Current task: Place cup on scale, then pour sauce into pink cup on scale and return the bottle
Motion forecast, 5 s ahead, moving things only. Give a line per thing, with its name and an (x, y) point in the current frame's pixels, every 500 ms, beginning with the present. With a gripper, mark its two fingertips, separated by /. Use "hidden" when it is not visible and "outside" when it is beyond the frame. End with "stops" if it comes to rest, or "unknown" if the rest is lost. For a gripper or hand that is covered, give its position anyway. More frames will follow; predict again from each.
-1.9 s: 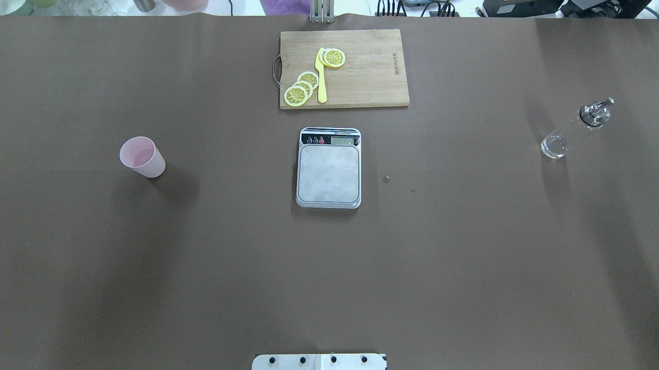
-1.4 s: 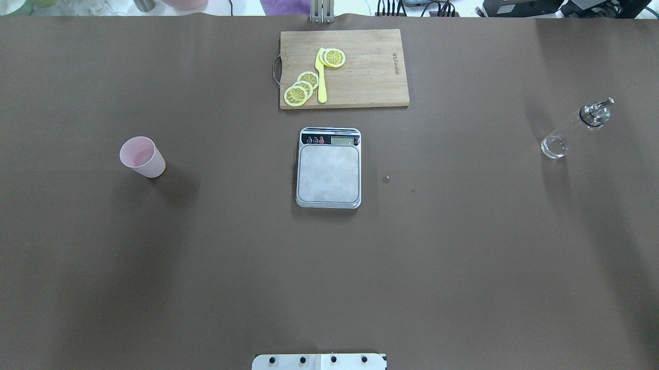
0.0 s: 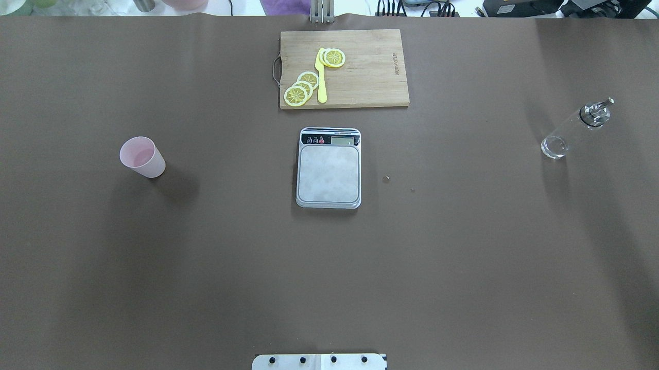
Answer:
pink plastic cup: (143, 157) (143, 157) (143, 157) (143, 157) (143, 157) (143, 157) (145, 156) (172, 142) (200, 127) (264, 140) (303, 150)
robot's left gripper: outside outside/(4, 104) (55, 126)/(93, 130) (100, 129)/(131, 133) (108, 134)/(135, 139) (116, 144)/(135, 148) (127, 149)/(128, 149) (137, 141)/(137, 141) (180, 123)/(180, 123) (248, 137)/(249, 137) (291, 147)/(292, 147)

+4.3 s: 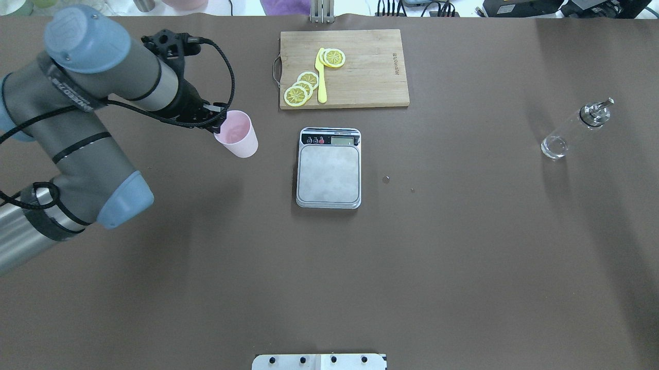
pink plastic cup: (237, 134) (292, 147) (317, 153) (323, 155) (325, 156) (327, 156) stops
robot's left gripper: (218, 129)/(219, 129) (274, 144)/(275, 144) (302, 150)/(303, 150) (306, 152)/(307, 152) (307, 151)/(308, 151) (310, 152)/(310, 152) (313, 153)/(317, 153) (302, 151)/(330, 150) (271, 136)/(314, 137) (167, 107)/(209, 119) outside/(35, 78)

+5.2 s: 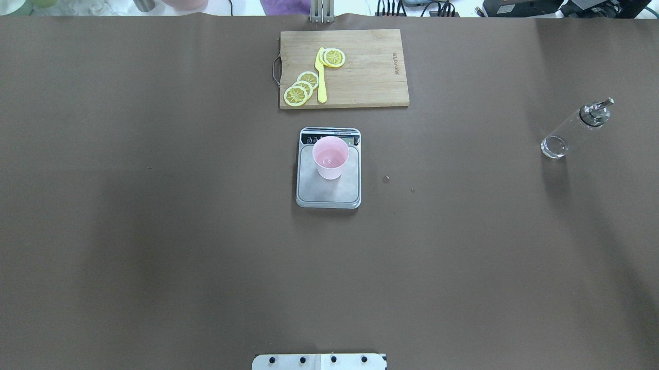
robot's right gripper: outside (633, 153)/outside (594, 159)/(636, 159) (568, 160)/(607, 159) (554, 151)/(590, 150) (548, 147)/(584, 146) (544, 144)/(580, 143) (541, 142)/(577, 141) stops

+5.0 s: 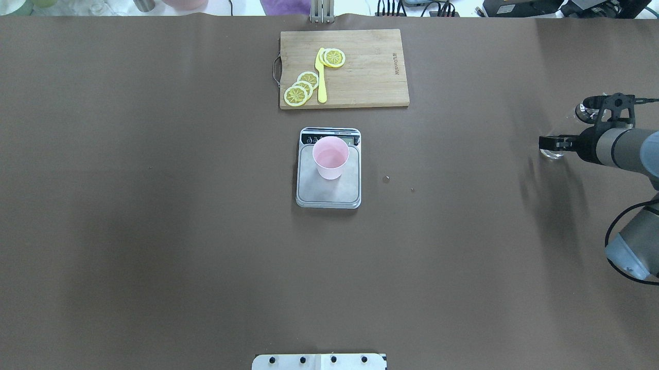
robot's right gripper: (540, 140)/(573, 139) (544, 139)/(578, 137) (543, 144)/(578, 142) (553, 151)/(589, 148) (550, 148)/(587, 146) (546, 143)/(582, 141) (544, 141)/(579, 139) (547, 138)/(573, 137) (548, 136)/(572, 135) (549, 133)/(574, 131) (537, 131)/(564, 127)

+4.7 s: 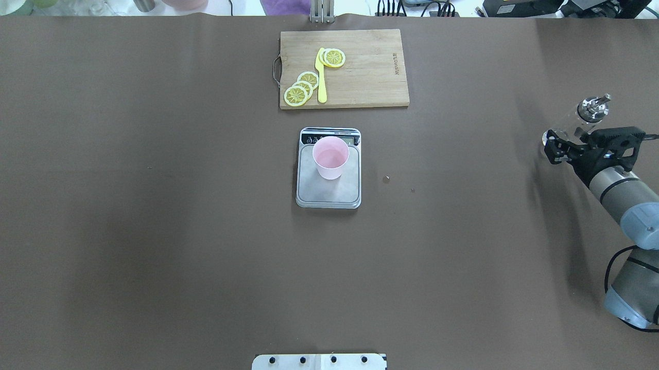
clear glass bottle with metal spout: (574, 125) (556, 126) (540, 126) (522, 127) (494, 127) (466, 127) (455, 127) (452, 126) (454, 126) (456, 128) (451, 134)
robot's right gripper: (548, 132)/(574, 130) (532, 132)/(558, 128) (515, 133)/(542, 126) (494, 134)/(522, 126) (474, 136)/(504, 127) (455, 137)/(484, 128) (449, 137)/(478, 127) (445, 137)/(473, 127) (455, 136)/(481, 124) (458, 141)/(482, 127) (455, 146)/(477, 132)

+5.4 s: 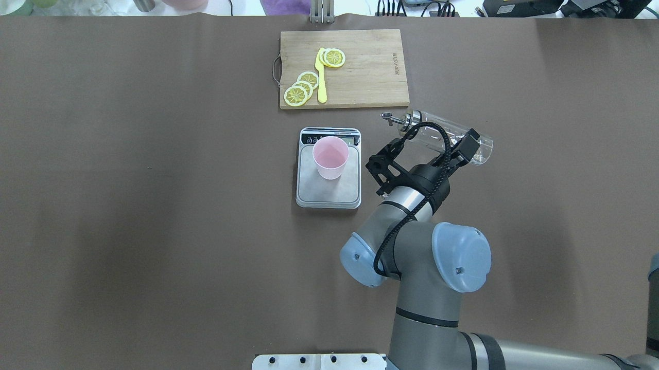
clear glass bottle with metal spout: (446, 137) (432, 139) (421, 143) (414, 146) (410, 147) stops
robot's right gripper: (452, 148)/(473, 133) (440, 150)/(457, 133) (435, 155)/(448, 135) (430, 160)/(442, 139) (428, 161)/(439, 140) (426, 161)/(436, 141) (420, 158)/(429, 138) (421, 156)/(430, 136) (425, 155)/(432, 135) (423, 156)/(430, 136) (424, 160)/(429, 141)

